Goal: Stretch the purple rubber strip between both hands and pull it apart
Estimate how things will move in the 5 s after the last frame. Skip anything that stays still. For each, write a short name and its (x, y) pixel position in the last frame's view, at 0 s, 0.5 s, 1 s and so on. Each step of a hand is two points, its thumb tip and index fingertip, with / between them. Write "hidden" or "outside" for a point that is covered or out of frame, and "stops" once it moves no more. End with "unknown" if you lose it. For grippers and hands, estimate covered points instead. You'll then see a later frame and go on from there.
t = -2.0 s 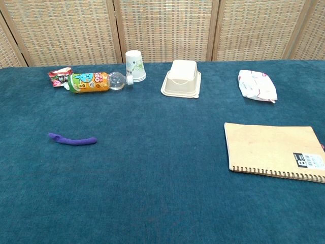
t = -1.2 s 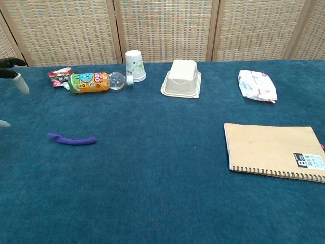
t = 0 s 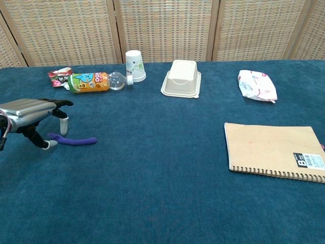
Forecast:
purple rubber strip: (72, 141) (72, 138) (67, 138) (86, 101) (136, 66) (189, 49) (221, 48) (224, 50) (227, 53) (227, 54) (228, 52)
left robot hand: (56, 142)/(63, 133) (58, 139)/(62, 133) (55, 139)/(56, 135) (76, 111)/(74, 105) (124, 81)/(121, 76) (173, 68)/(170, 62) (202, 68)/(197, 63) (205, 71)/(200, 65) (209, 75)/(203, 69) (209, 78)/(204, 72) (210, 77)/(204, 72)
right robot hand: outside outside outside outside outside outside (275, 48)/(253, 25) (253, 40)/(238, 24) (245, 46)/(238, 32) (243, 46)/(245, 34) (242, 45)/(248, 34)

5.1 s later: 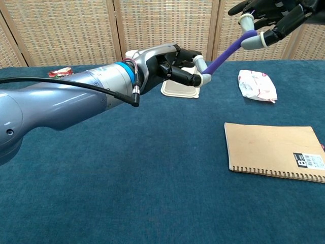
purple rubber strip: (229, 51) (227, 50) (225, 46) (221, 41) (216, 34) (212, 48) (218, 75) (236, 79) (273, 88) (307, 86) hidden
left robot hand: (211, 77)/(205, 72) (206, 73)/(200, 67) (197, 68)/(191, 62) (162, 58)/(157, 52) (105, 44)/(101, 39) (58, 32)/(53, 26) outside outside outside outside outside
right robot hand: (242, 45)/(249, 34) (243, 44)/(249, 33) (245, 41)/(253, 30) (264, 36)/(274, 25) (295, 33)/(306, 23) (313, 36)/(323, 24) outside outside outside outside outside

